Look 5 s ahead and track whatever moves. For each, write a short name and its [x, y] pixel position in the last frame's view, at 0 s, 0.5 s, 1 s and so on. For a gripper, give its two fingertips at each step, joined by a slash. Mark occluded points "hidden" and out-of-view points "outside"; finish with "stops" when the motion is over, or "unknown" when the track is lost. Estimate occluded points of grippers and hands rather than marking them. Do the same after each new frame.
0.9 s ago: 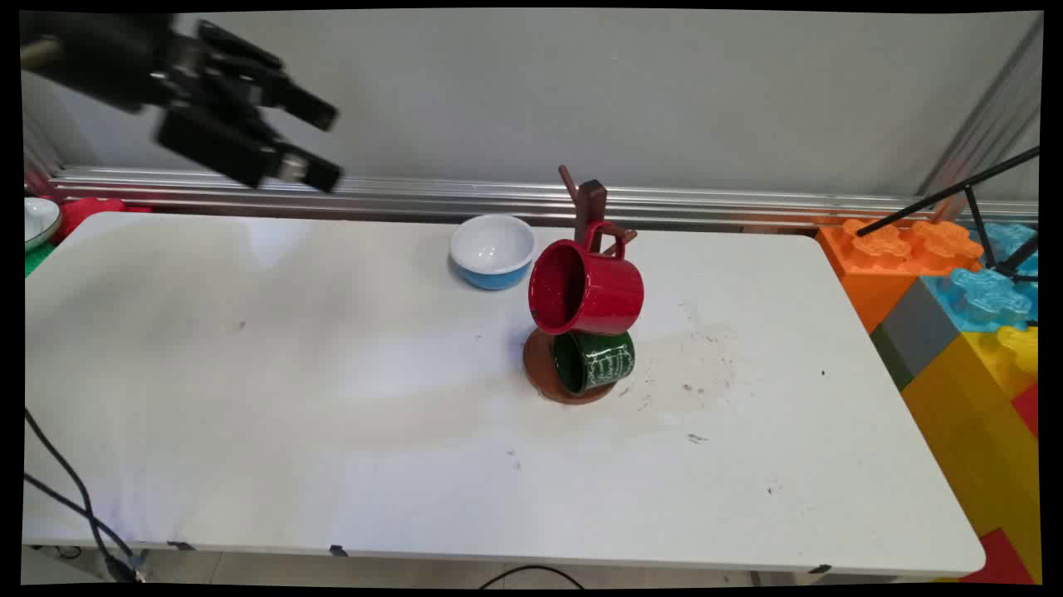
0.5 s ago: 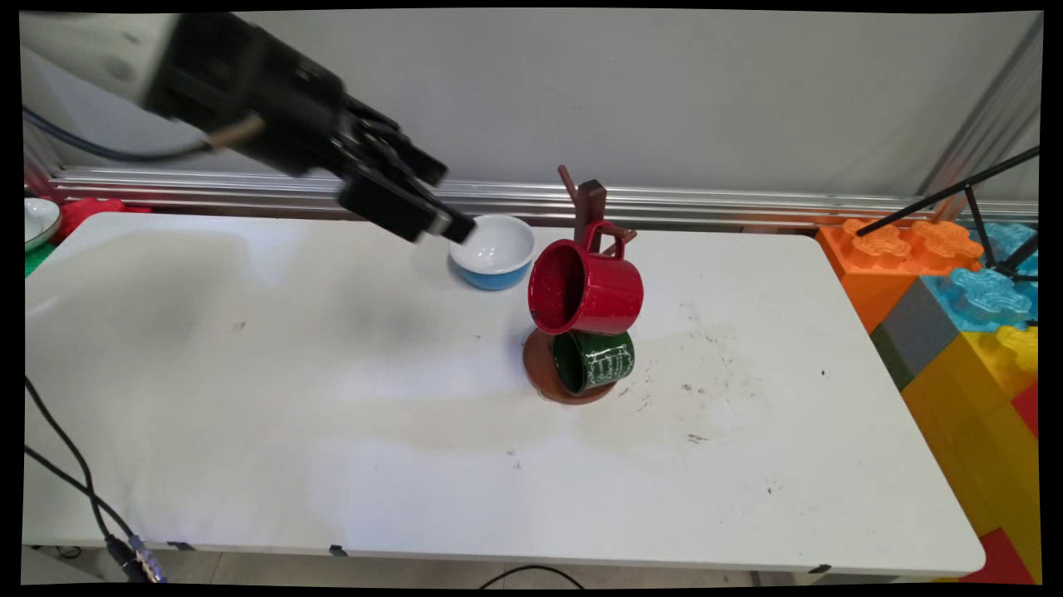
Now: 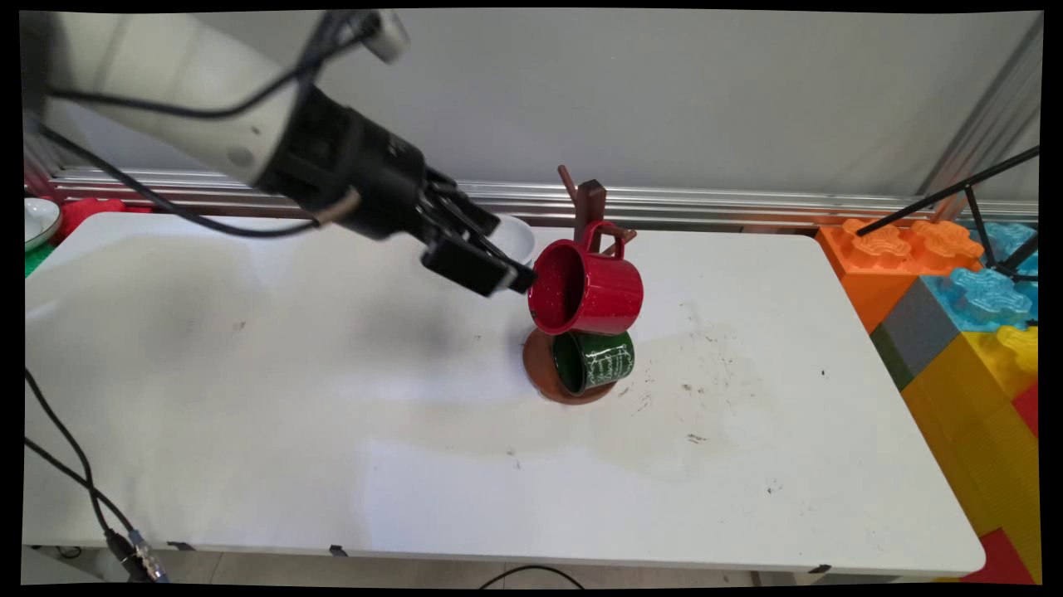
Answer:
red mug: [586, 287] [586, 287] [586, 287] [588, 286] [593, 285] [598, 283] [605, 280] [599, 281] [549, 283] [463, 273] [402, 265]
black robot gripper: [531, 282]/[497, 224] [572, 324]/[542, 272] [601, 339]/[571, 293] [620, 338]/[592, 299] [625, 331]/[604, 302] [630, 324]/[616, 304] [639, 320]/[627, 304] [632, 328]/[622, 309] [574, 336]/[567, 314] [477, 325]/[472, 305] [409, 314]/[405, 296]

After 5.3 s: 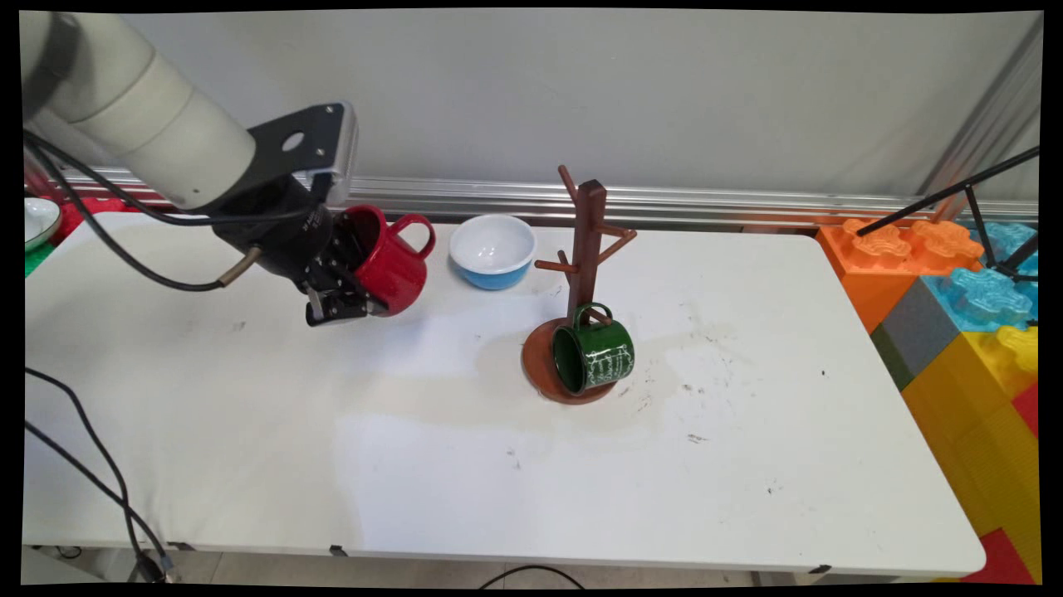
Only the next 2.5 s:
red mug: [380, 260] [396, 272] [411, 284] [427, 297] [437, 309] [441, 316]
black robot gripper: [385, 308]/[384, 292] [397, 316]/[397, 301] [409, 324]/[411, 310] [422, 333]/[425, 320] [432, 345]/[436, 332] [436, 351]/[440, 337]

